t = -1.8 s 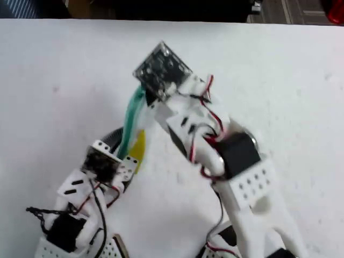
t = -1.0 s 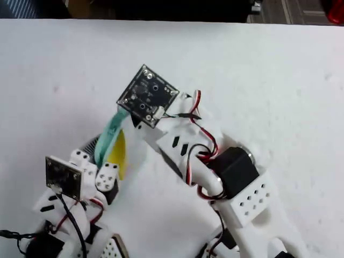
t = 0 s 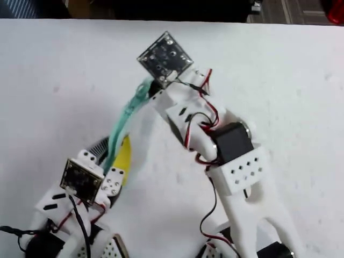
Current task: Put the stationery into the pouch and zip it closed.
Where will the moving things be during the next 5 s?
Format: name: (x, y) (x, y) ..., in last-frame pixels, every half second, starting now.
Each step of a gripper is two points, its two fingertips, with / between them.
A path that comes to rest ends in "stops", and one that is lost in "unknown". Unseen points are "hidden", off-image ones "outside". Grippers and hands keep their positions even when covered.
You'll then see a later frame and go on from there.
translucent pouch with teal trim: (133, 129) (136, 127) (137, 126) (136, 126) (136, 126) (137, 126) (137, 125) (137, 126) (137, 127) (147, 123) (164, 114)
left gripper: (118, 133)/(128, 135) (120, 135)/(130, 136) (121, 135)/(131, 136) (119, 136)/(129, 137) (119, 136)/(128, 137) (119, 136)/(128, 136) (119, 136)/(129, 136) (121, 137)/(130, 137) (121, 137)/(130, 138) (116, 136)/(130, 139) (107, 135)/(131, 141)
right gripper: (153, 81)/(157, 78) (175, 66)/(179, 65) (181, 58)/(185, 57) (202, 65)/(215, 61) (201, 93)/(228, 84) (174, 106)/(206, 95) (148, 100)/(175, 92) (135, 103)/(159, 97) (139, 104)/(151, 101) (153, 97)/(159, 95) (172, 85)/(178, 84)

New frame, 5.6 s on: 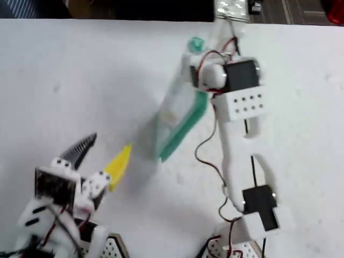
translucent pouch with teal trim: (184, 103) (180, 117) (170, 125) (169, 126) stops
left gripper: (96, 133)/(131, 144) (89, 116)/(121, 117) (88, 112)/(119, 112) (89, 112)/(120, 112) (92, 112)/(123, 113) (92, 112)/(123, 113) (92, 112)/(123, 113) (86, 109)/(97, 111) (74, 122)/(77, 123) (58, 144)/(61, 145) (60, 147)/(63, 149)
right gripper: (196, 70)/(201, 70) (215, 99)/(219, 99) (213, 116)/(217, 116) (211, 115)/(217, 114) (208, 111)/(216, 111) (207, 110)/(219, 109) (208, 109)/(224, 109) (235, 97)/(245, 97) (244, 108)/(252, 108) (242, 136)/(249, 135) (253, 179)/(259, 177)

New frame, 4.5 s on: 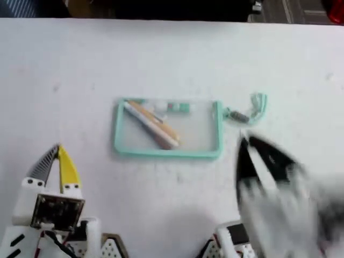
left gripper: (58, 144)/(61, 145) (60, 147)/(63, 149) (68, 150)/(71, 151) (77, 156)/(80, 157) (84, 165)/(88, 166) (85, 176)/(89, 177) (85, 180)/(88, 181) stops
right gripper: (242, 136)/(249, 135) (253, 179)/(259, 177) (228, 149)/(232, 148) (213, 141)/(218, 140) (212, 154)/(217, 153) (215, 171)/(220, 170) (216, 177)/(221, 177) stops

